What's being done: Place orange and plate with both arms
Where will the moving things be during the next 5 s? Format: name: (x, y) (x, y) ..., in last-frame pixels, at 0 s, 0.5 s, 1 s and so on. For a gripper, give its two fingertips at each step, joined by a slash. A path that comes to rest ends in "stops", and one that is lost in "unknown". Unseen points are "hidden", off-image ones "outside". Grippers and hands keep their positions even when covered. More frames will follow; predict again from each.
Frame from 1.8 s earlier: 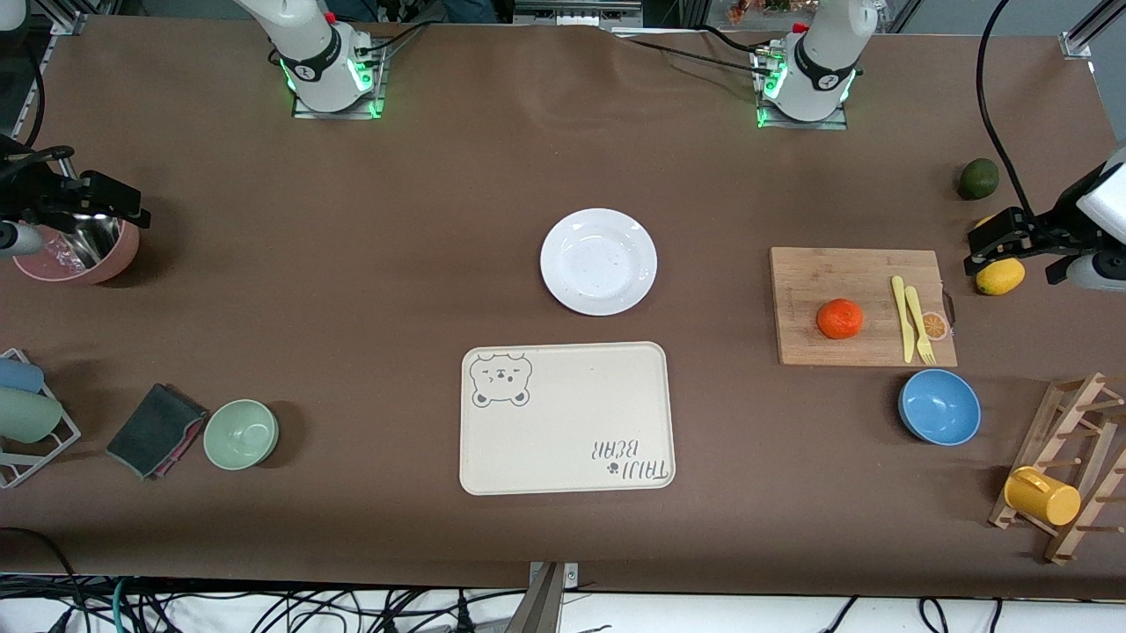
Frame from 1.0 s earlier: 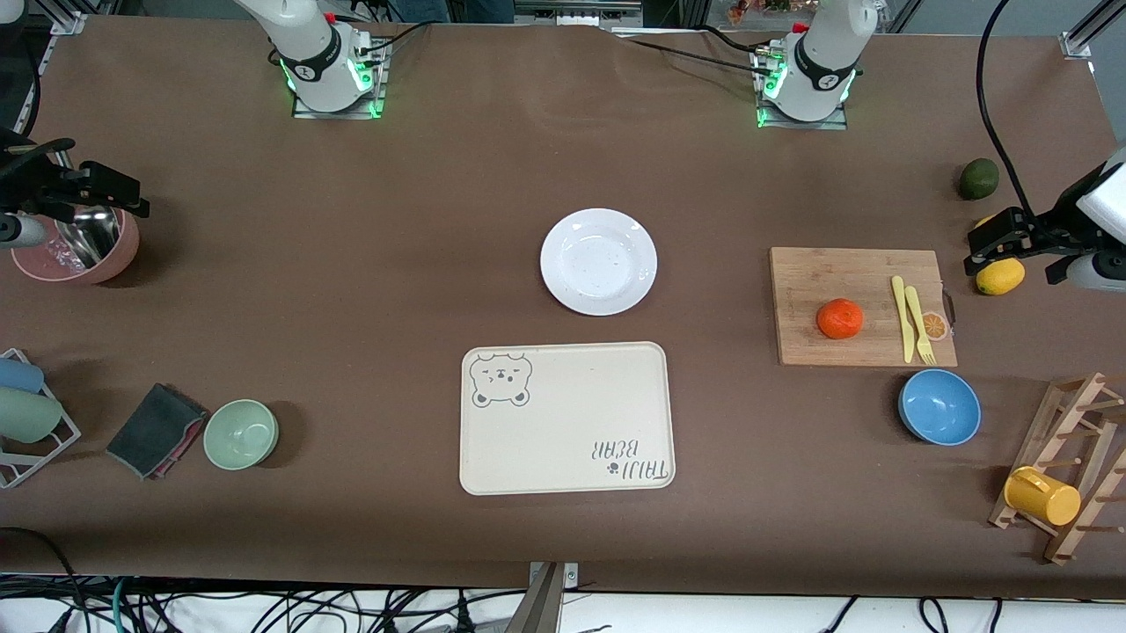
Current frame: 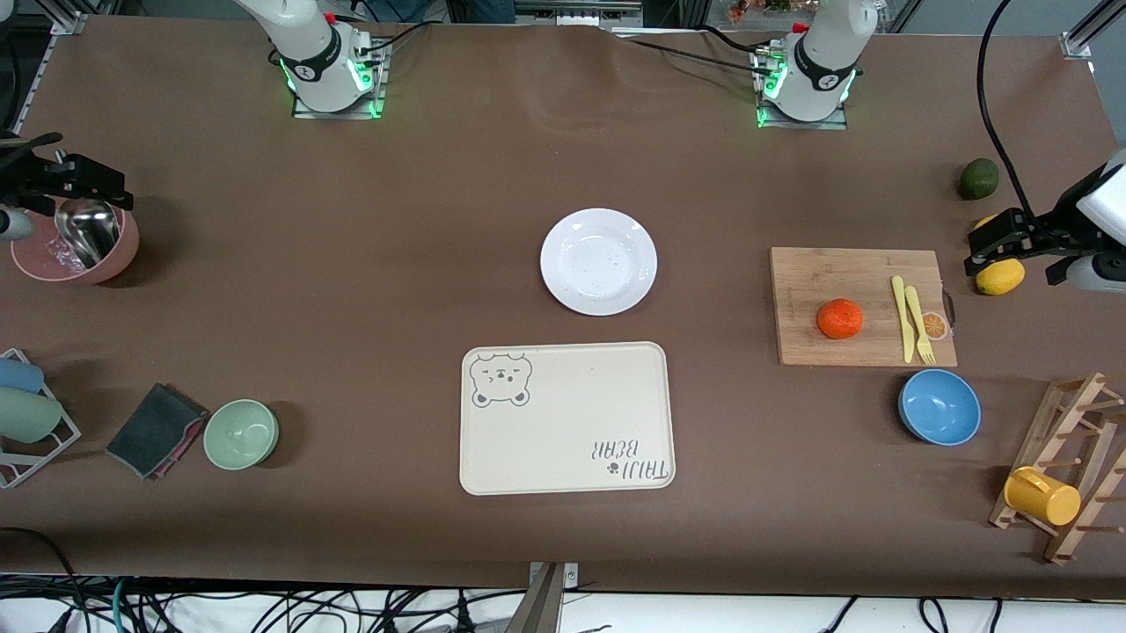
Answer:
robot's left gripper: (970, 268)/(1045, 276) (970, 268)/(1045, 276) (968, 270)/(1043, 278) (967, 270)/(1042, 278) (968, 270)/(1043, 278) (968, 270)/(1042, 278) (957, 272)/(1030, 281) (919, 290)/(985, 299) (882, 300)/(941, 309) (834, 300)/(883, 307) (823, 304)/(869, 310)

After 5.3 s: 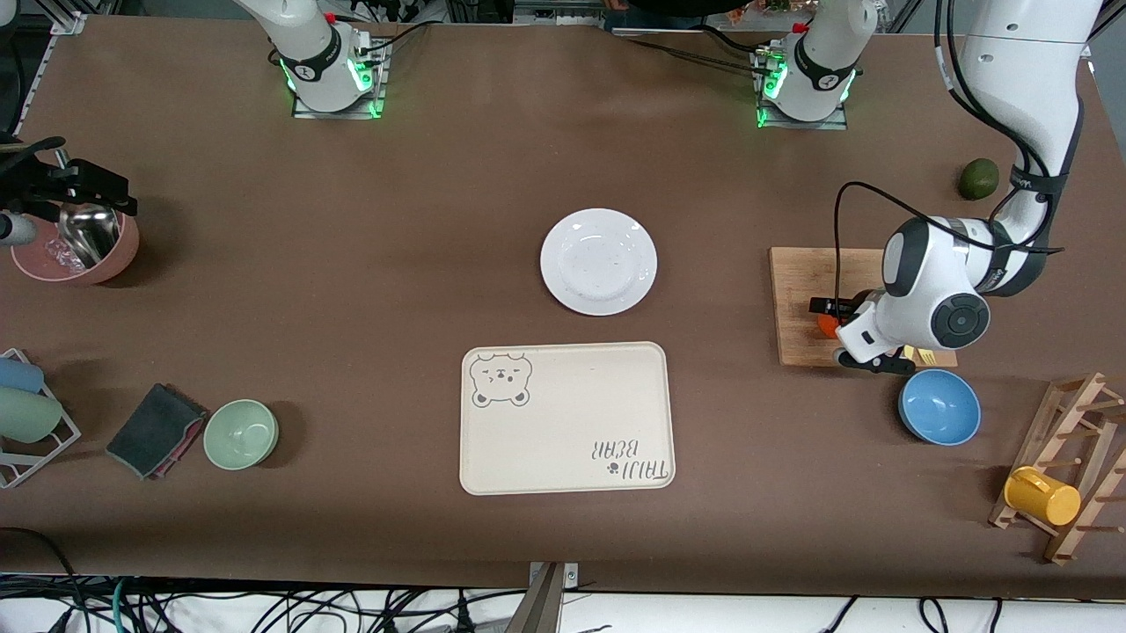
orange: (841, 318) (841, 318) (840, 319) (823, 321) (790, 322) hidden hidden hidden (595, 258) stops
robot's left gripper: (818, 306)/(864, 312) (815, 309)/(860, 315) (816, 311)/(851, 315) (810, 318)/(845, 321) (741, 307)/(777, 308) (653, 278)/(688, 274) (584, 249)/(617, 240) (575, 254)/(606, 243) (573, 262)/(613, 246) (614, 272)/(659, 255) (709, 309)/(759, 296)

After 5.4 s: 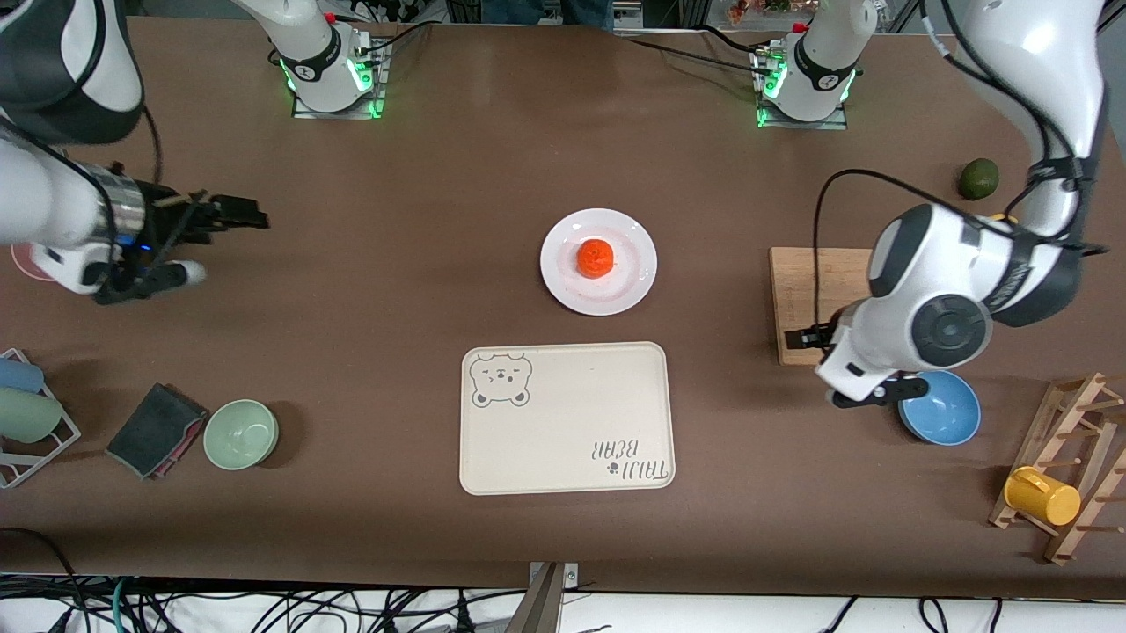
orange: (595, 258) (595, 258) (595, 258) (595, 258) (595, 258) (597, 257) (600, 269) (590, 287) (568, 326) (565, 383) (575, 423)
white plate: (598, 262) (598, 262) (598, 262) (598, 262) (598, 262) (599, 261) (600, 263) (585, 275) (562, 313) (560, 368) (572, 407)
robot's left gripper: (797, 335)/(852, 326) (896, 342)/(955, 338) (935, 331)/(998, 326) (933, 285)/(1001, 283) (959, 254)/(1031, 254) (962, 231)/(1036, 232) (957, 227)/(1030, 226) (956, 250)/(1028, 250) (954, 257)/(1025, 256) (963, 262)/(1035, 261) (967, 264)/(1040, 262)
robot's right gripper: (204, 235)/(258, 221) (342, 275)/(377, 266) (476, 287)/(510, 284) (529, 299)/(556, 292) (544, 293)/(570, 281) (558, 287)/(570, 281) (567, 281)/(568, 280) (554, 293)/(556, 292) (506, 333)/(507, 332) (519, 393)/(521, 393) (527, 418)/(529, 417)

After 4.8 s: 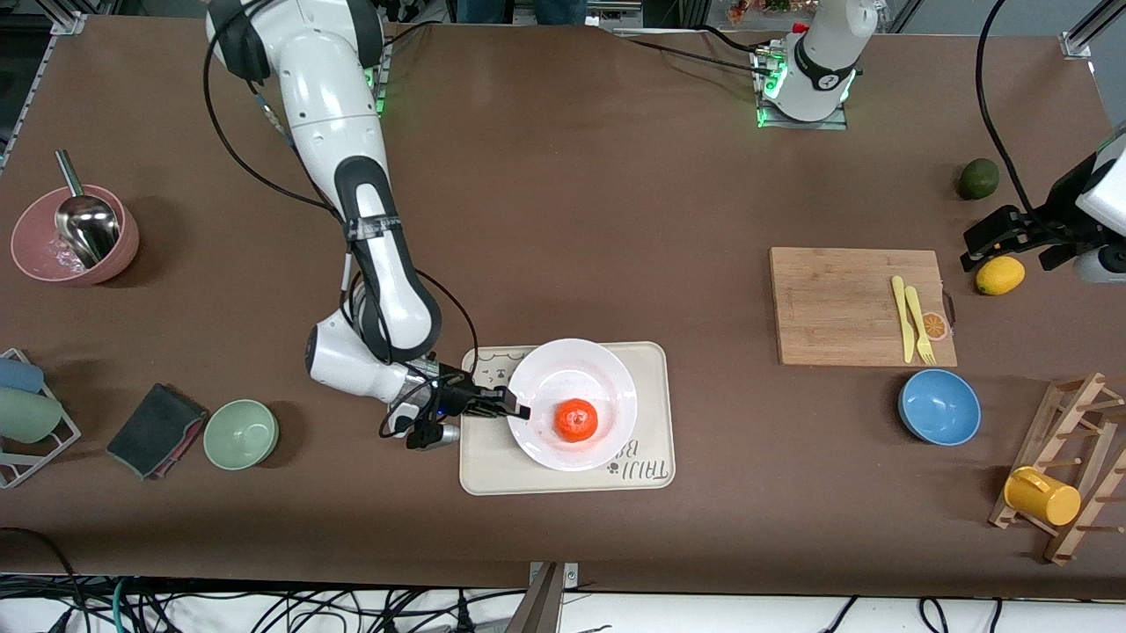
robot's right gripper: (527, 414)/(529, 414) (529, 419)/(530, 419) (532, 416)/(534, 416) (524, 415)/(542, 409) (472, 423)/(511, 398) (378, 384)/(422, 352) (238, 294)/(292, 266) (159, 208)/(227, 182) (160, 207)/(226, 183) (158, 200)/(219, 183) (72, 209)/(143, 199)

